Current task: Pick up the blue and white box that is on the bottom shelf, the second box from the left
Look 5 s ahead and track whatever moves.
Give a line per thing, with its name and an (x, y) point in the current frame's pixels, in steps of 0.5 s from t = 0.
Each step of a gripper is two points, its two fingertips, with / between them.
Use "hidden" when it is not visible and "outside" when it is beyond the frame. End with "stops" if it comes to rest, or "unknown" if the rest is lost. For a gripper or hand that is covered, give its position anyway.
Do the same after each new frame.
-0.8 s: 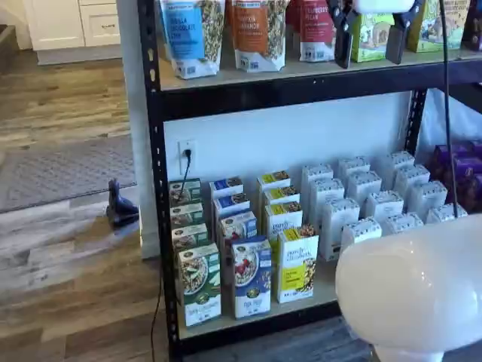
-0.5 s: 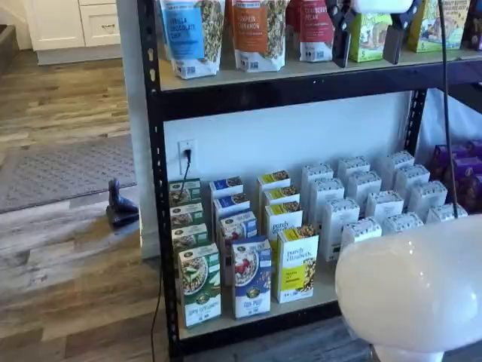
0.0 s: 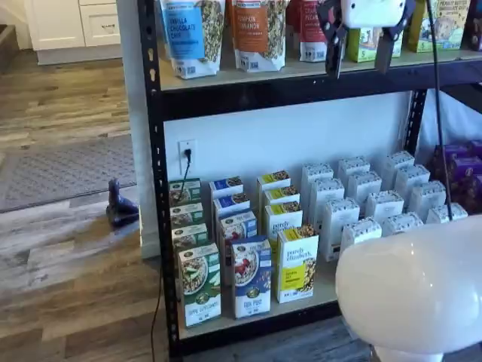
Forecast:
white robot gripper with black fingers: (334, 78)/(382, 73) (325, 108)/(371, 101) (313, 135)/(358, 127) (300, 162)/(344, 152) (288, 188)/(330, 177) (270, 220)/(312, 212) (265, 244)/(305, 235) (267, 259)/(304, 250) (260, 269)/(295, 261) (251, 271)/(286, 263) (246, 266)/(279, 258)

